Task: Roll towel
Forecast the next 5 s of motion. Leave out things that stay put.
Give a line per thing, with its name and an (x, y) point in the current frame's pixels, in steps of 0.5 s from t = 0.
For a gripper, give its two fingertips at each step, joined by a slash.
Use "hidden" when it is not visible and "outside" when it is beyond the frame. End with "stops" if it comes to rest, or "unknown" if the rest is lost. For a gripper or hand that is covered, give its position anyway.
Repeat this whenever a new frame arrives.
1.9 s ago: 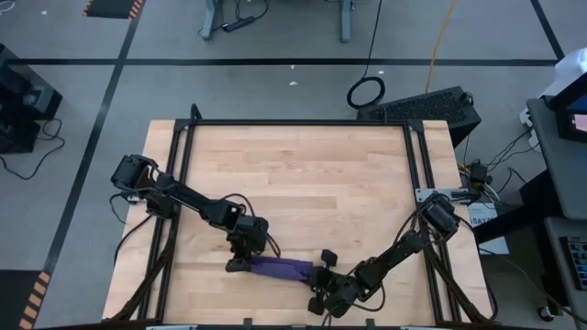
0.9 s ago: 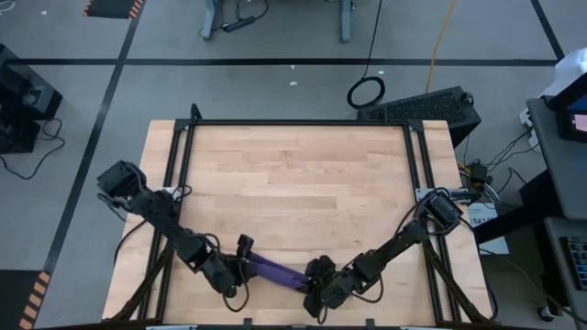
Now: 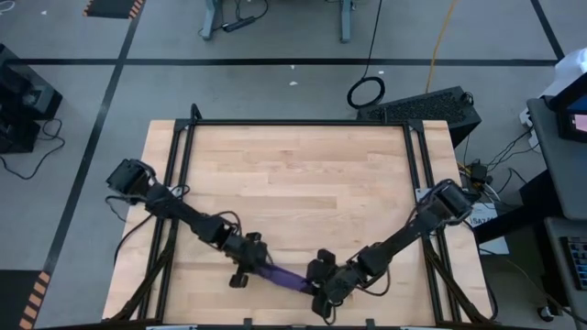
robot's left gripper: (260, 272)/(259, 273) (261, 268)/(261, 269) (262, 266)/(262, 267) (257, 266)/(256, 269) (257, 250)/(255, 257) (269, 267)/(269, 267) (270, 263)/(270, 263) (270, 263)/(270, 264) (270, 264)/(270, 265) (272, 263)/(271, 267) (274, 268)/(273, 271)
robot's right gripper: (301, 292)/(302, 286) (304, 290)/(305, 278) (287, 269)/(287, 269) (287, 267)/(287, 267) (288, 268)/(288, 268) (288, 268)/(288, 268) (288, 268)/(288, 268) (285, 267)/(285, 267) (286, 270)/(286, 269) stops

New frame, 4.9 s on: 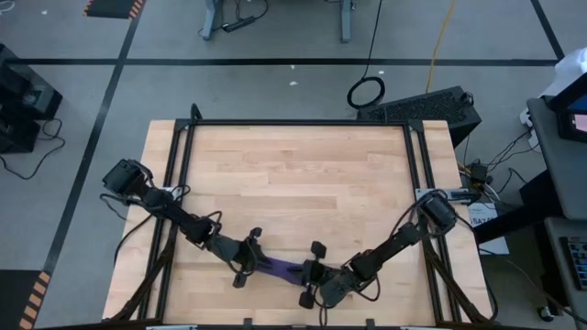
robot's left gripper: (272, 266)/(271, 270) (269, 273)/(268, 277) (273, 268)/(271, 272) (271, 247)/(271, 247) (273, 224)/(273, 224) (267, 218)/(267, 218) (260, 217)/(260, 217) (251, 212)/(251, 212) (247, 207)/(247, 207) (242, 205)/(242, 206) (236, 202)/(236, 202)
robot's right gripper: (286, 270)/(286, 270) (301, 275)/(301, 274) (301, 271)/(301, 270) (326, 250)/(326, 249) (348, 223)/(348, 222) (354, 211)/(354, 210) (354, 213)/(354, 212) (354, 206)/(354, 205) (360, 203)/(360, 203) (365, 203)/(365, 202) (367, 201)/(367, 200)

